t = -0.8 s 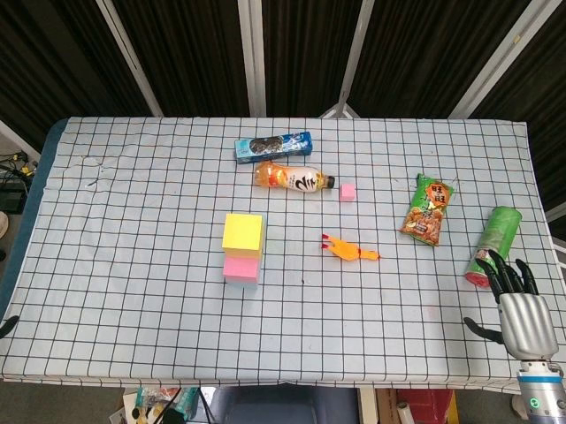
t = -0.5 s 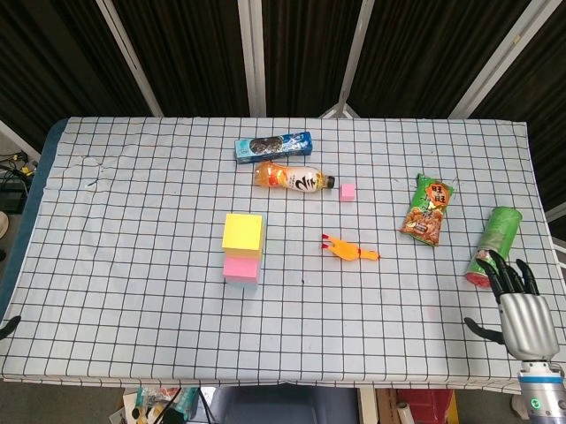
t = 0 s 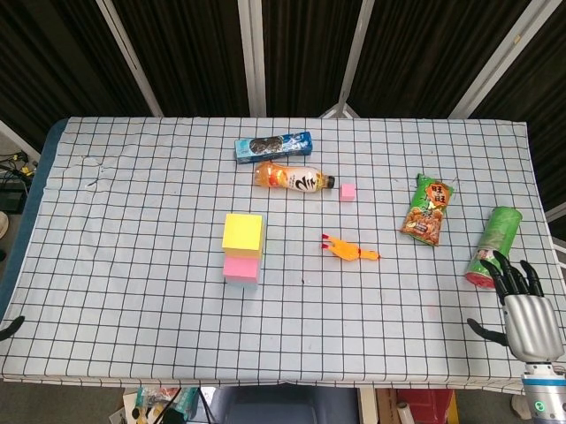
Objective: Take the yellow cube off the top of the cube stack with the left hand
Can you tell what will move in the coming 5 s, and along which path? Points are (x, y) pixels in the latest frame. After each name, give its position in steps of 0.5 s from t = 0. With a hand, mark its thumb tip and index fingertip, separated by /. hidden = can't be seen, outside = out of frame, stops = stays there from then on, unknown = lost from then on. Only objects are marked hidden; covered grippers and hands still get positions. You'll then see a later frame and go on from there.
yellow cube: (243, 235) (243, 235) (243, 235) (243, 235) (243, 235) (246, 228) (212, 226) (174, 242) (169, 258) (242, 246) (270, 240)
large pink cube: (241, 263) (241, 263) (241, 263) (241, 263) (241, 263) (241, 263) (241, 263) (241, 263) (246, 263) (289, 272) (379, 317)
light blue cube: (248, 233) (248, 233) (248, 233) (248, 233) (248, 233) (248, 233) (248, 233) (248, 233) (251, 232) (275, 221) (321, 207)
light blue cube: (242, 271) (242, 271) (242, 271) (242, 271) (242, 271) (242, 271) (242, 271) (242, 271) (244, 271) (256, 271) (278, 269)
small pink cube: (348, 193) (348, 193) (348, 193) (348, 193) (348, 193) (348, 193) (348, 193) (348, 193) (348, 193) (351, 192) (362, 191)
left robot hand: (23, 317)/(0, 258) (78, 288)/(72, 223) (142, 269)/(151, 201) (202, 264)/(219, 199) (231, 262)/(252, 199) (243, 251)/(260, 198) (212, 248)/(226, 201) (173, 263)/(188, 217) (168, 277)/(184, 233) (237, 265)/(258, 222) (259, 260)/(284, 216)
right robot hand: (468, 320)/(481, 261) (465, 320)/(476, 261) (462, 320)/(472, 262) (462, 321)/(474, 262) (466, 320)/(478, 260) (467, 320)/(480, 260) (467, 320)/(480, 260) (465, 320)/(477, 260) (461, 320)/(472, 261) (458, 321)/(467, 262) (453, 324)/(459, 266)

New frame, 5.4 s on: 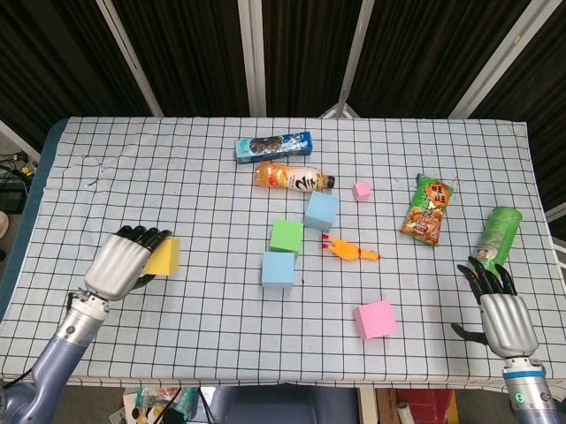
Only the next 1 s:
yellow cube: (159, 256) (144, 247) (165, 237)
left robot hand: (155, 275)/(172, 234) (144, 267)/(152, 222) (165, 266)/(174, 212)

